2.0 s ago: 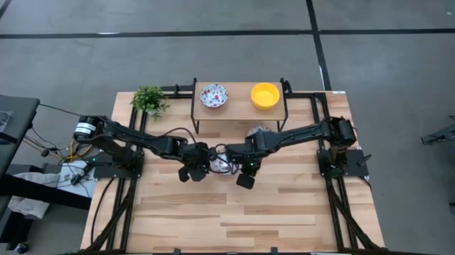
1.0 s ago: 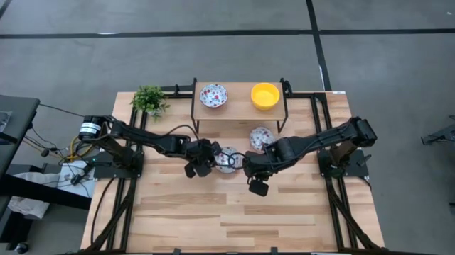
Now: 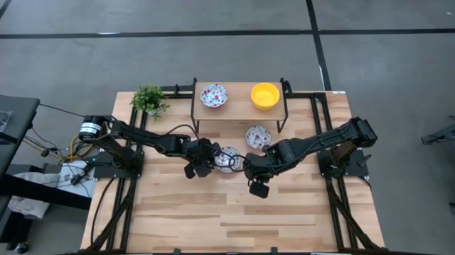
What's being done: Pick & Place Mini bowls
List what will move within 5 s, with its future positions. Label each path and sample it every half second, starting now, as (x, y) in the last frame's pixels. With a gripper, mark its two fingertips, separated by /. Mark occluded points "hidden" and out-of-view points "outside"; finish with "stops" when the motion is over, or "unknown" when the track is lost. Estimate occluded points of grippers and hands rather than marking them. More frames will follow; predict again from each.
floral mini bowl with red outside: (228, 160) (228, 160) (227, 157) (222, 149) (218, 140) (216, 125) (215, 101) (215, 83) (215, 89) (215, 94) (215, 94)
robot's left gripper: (216, 166)/(214, 168) (217, 167)/(215, 169) (216, 166)/(216, 167) (217, 159)/(217, 159) (212, 152)/(211, 152) (210, 144)/(210, 144) (207, 108)/(207, 108) (212, 99)/(212, 99) (210, 103)/(210, 103) stops
robot's right gripper: (256, 176)/(256, 176) (256, 176)/(256, 176) (255, 175)/(255, 175) (254, 174)/(254, 174) (245, 182)/(245, 182) (235, 177)/(235, 177) (240, 167)/(240, 167) (239, 157)/(239, 157) (240, 158)/(240, 158) stops

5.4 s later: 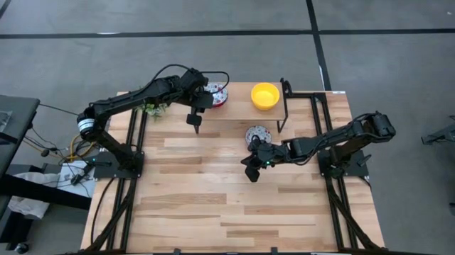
robot's left gripper: (211, 104)/(210, 107) (209, 107)/(209, 110) (211, 105)/(210, 108) (226, 82)/(227, 84) (232, 89)/(232, 89) (228, 90)/(229, 90) (229, 92)/(229, 93) (227, 89)/(227, 89) (207, 104)/(207, 108) (195, 125)/(195, 130) (196, 131)/(195, 136)
robot's right gripper: (241, 162)/(241, 162) (241, 163)/(241, 163) (241, 164)/(241, 164) (241, 159)/(241, 159) (242, 158)/(242, 158) (242, 157)/(242, 157) (242, 158)/(242, 158) (243, 158)/(243, 158) (250, 162)/(251, 160) (255, 154)/(258, 147) (256, 156)/(258, 149)

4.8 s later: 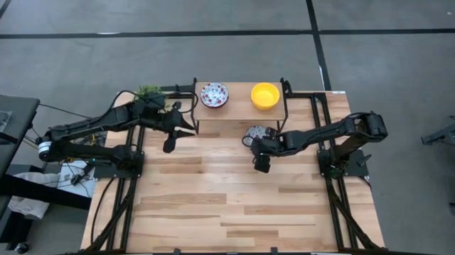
floral mini bowl with red outside: (258, 137) (259, 138) (259, 139) (256, 143) (247, 147) (242, 150) (239, 154) (236, 161) (234, 165) stops
robot's left gripper: (195, 130)/(195, 135) (196, 131)/(195, 136) (196, 131)/(195, 136) (195, 132)/(194, 137) (192, 134)/(191, 138) (177, 135)/(177, 140) (195, 139)/(194, 143) (212, 154)/(210, 158) (222, 160)/(219, 163) (223, 163)/(220, 166) (222, 168)/(220, 170)
robot's right gripper: (256, 154)/(259, 147) (255, 156)/(257, 149) (255, 154)/(256, 151) (249, 154)/(249, 154) (243, 161)/(243, 161) (239, 161)/(239, 161) (240, 167)/(240, 167) (238, 177)/(238, 177) (236, 180)/(236, 180) stops

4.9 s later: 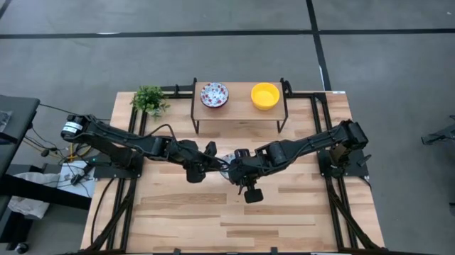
floral mini bowl with red outside: (232, 166) (232, 167) (232, 166) (232, 165) (232, 163) (231, 157) (227, 145) (222, 125) (219, 108) (215, 90) (213, 89)
robot's left gripper: (223, 167)/(220, 170) (221, 169)/(221, 169) (221, 171)/(220, 171) (220, 172)/(220, 172) (220, 171)/(220, 172) (220, 167)/(220, 167) (217, 155)/(217, 155) (213, 134)/(213, 134) (207, 100)/(207, 101) (209, 94)/(209, 94) (207, 103)/(207, 103)
robot's right gripper: (236, 180)/(236, 180) (236, 180)/(236, 180) (236, 179)/(235, 178) (236, 179)/(235, 177) (232, 179)/(231, 171) (232, 175)/(230, 165) (247, 156)/(247, 155) (255, 151)/(255, 151) (248, 155)/(248, 155) (244, 162)/(244, 162) (242, 163)/(242, 163)

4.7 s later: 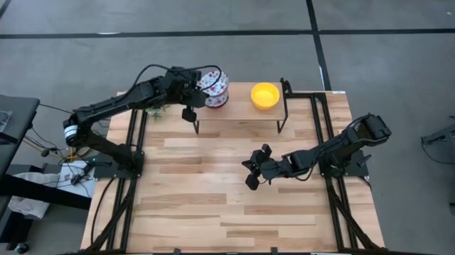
floral mini bowl with red outside: (214, 84) (212, 92) stops
robot's left gripper: (209, 96)/(209, 96) (206, 104)/(206, 104) (207, 102)/(207, 103) (209, 104)/(209, 104) (209, 102)/(208, 105) (208, 99)/(207, 104) (202, 93)/(202, 99) (180, 98)/(181, 104) (176, 126)/(176, 130) (175, 143)/(174, 148) (181, 151)/(179, 155)
robot's right gripper: (242, 163)/(242, 163) (242, 164)/(242, 164) (242, 164)/(242, 164) (242, 164)/(242, 164) (242, 164)/(242, 164) (242, 163)/(242, 163) (240, 164)/(240, 164) (242, 161)/(242, 161) (249, 158)/(249, 158) (279, 152)/(279, 152) (284, 152)/(284, 152)

